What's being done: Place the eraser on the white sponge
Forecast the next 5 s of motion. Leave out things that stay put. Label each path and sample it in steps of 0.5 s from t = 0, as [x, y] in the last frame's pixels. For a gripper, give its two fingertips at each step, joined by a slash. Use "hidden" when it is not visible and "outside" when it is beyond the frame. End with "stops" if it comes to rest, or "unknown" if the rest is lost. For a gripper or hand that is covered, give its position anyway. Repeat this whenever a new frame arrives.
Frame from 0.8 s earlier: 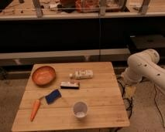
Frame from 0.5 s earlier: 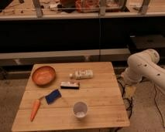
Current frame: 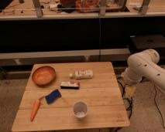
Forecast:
robot's right gripper: [127, 95]/[122, 76] [127, 95]/[122, 76] [125, 93]/[120, 75] [122, 90]/[117, 73] [118, 88]/[113, 70] [115, 85]/[110, 69] [111, 83]/[106, 67] [108, 82]/[102, 66] [105, 81]/[99, 65] [102, 80]/[96, 65] [100, 79]/[94, 65]

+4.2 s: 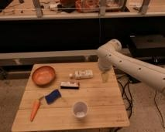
robot's right gripper: [104, 80]/[98, 65] [101, 80]/[96, 65] [99, 79]/[93, 64] [97, 79]/[91, 64] [95, 78]/[90, 64] [93, 78]/[88, 63] [91, 78]/[86, 63] [89, 78]/[85, 63] [87, 78]/[83, 64] [84, 79]/[81, 65] [83, 80]/[80, 66]

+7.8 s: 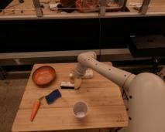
white and black eraser: [70, 85] [70, 85] [71, 85] [71, 86] [71, 86] [71, 86] [71, 86] [69, 87] [67, 87] [65, 86] [63, 86]
robot's right gripper: [75, 87]/[71, 73] [71, 90]/[64, 77] [71, 91]/[63, 79] [74, 90]/[67, 79] [70, 87]/[67, 82] [69, 85]/[67, 83] [69, 85]/[68, 83] [68, 87]/[64, 82] [68, 86]/[66, 83] [64, 86]/[62, 83] [62, 85]/[60, 82]

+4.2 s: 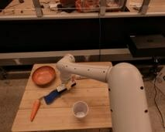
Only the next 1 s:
white and black eraser: [66, 87] [64, 86] [62, 86]
robot's right gripper: [65, 86]/[63, 83] [63, 85]/[61, 82] [61, 85]/[58, 81]

